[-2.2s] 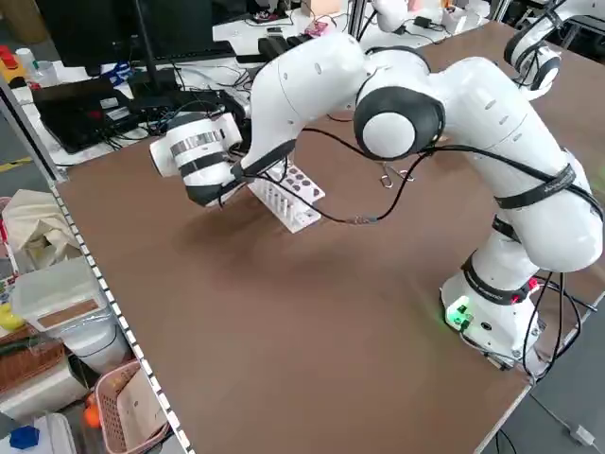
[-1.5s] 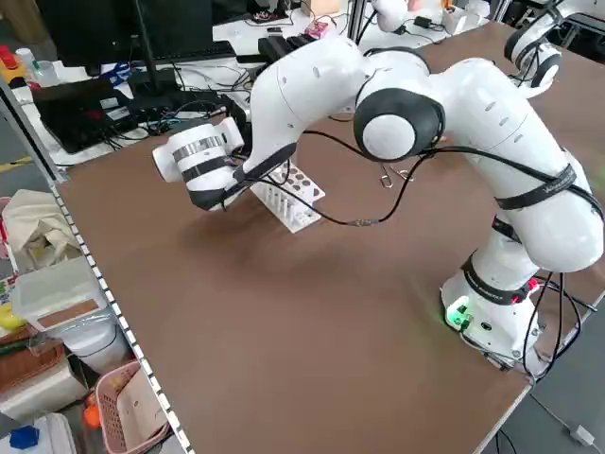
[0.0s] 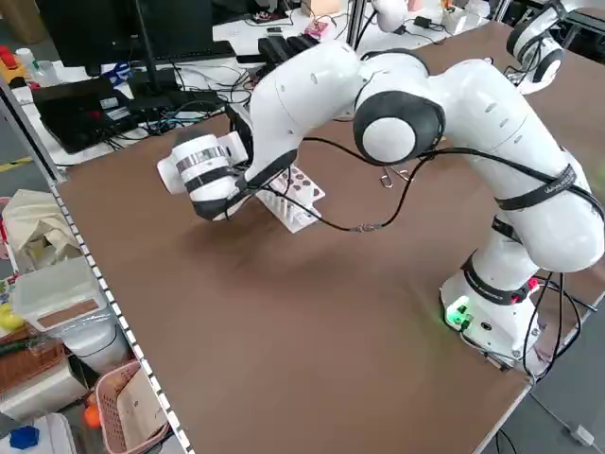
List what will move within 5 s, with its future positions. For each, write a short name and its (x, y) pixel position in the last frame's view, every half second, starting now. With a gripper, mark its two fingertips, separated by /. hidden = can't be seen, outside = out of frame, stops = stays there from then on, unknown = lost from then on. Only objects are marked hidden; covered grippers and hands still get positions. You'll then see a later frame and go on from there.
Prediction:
left gripper: (289, 121)/(293, 126) (289, 123)/(293, 128) (288, 127)/(292, 132) (287, 131)/(291, 136) (288, 135)/(292, 140) (290, 139)/(293, 144) (290, 143)/(294, 148) (291, 147)/(295, 152) (291, 150)/(295, 155) (290, 150)/(296, 157) (286, 144)/(297, 155)
right gripper: (466, 86)/(475, 94) (465, 83)/(475, 91) (464, 81)/(473, 89) (462, 79)/(472, 87) (460, 78)/(470, 86) (459, 77)/(468, 84) (456, 76)/(466, 83) stops

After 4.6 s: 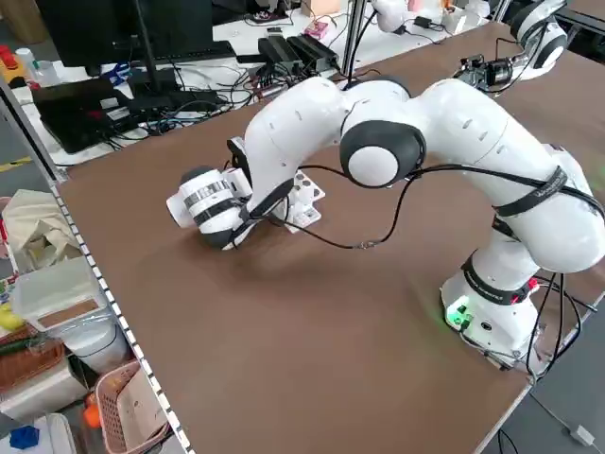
left gripper: (289, 149)/(297, 157) (285, 143)/(297, 155) (281, 131)/(297, 146) (277, 96)/(294, 112) (273, 62)/(290, 77) (288, 63)/(305, 76) (308, 62)/(324, 74) (326, 46)/(343, 55) (340, 29)/(357, 36) (337, 7)/(354, 11) outside
right gripper: (450, 75)/(459, 82) (454, 74)/(464, 82) (460, 73)/(470, 80) (472, 66)/(483, 73) (484, 60)/(496, 66) (497, 58)/(509, 63) (509, 57)/(522, 62) (519, 57)/(532, 62) (526, 60)/(540, 64) (528, 69)/(544, 73) (528, 78)/(544, 81)

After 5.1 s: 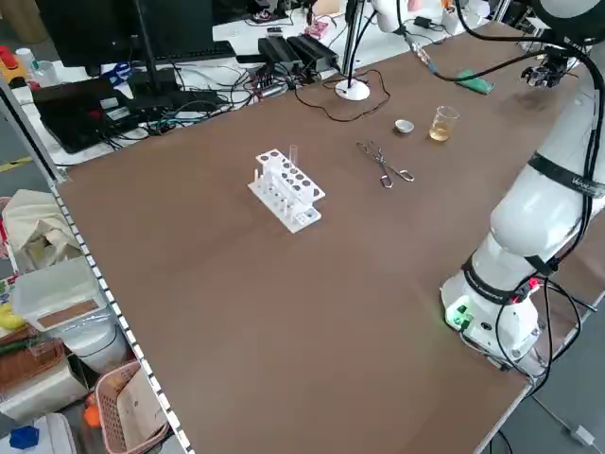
small empty glass beaker: (536, 80) (535, 84) (535, 88) (534, 91) stops
right gripper: (528, 79)/(544, 83) (528, 83)/(543, 87) (527, 87)/(542, 91) (527, 90)/(542, 94) (527, 91)/(542, 94) (527, 91)/(542, 95) (527, 92)/(543, 96) (526, 92)/(543, 96) (523, 92)/(544, 97) (520, 92)/(545, 98) (521, 87)/(547, 94)

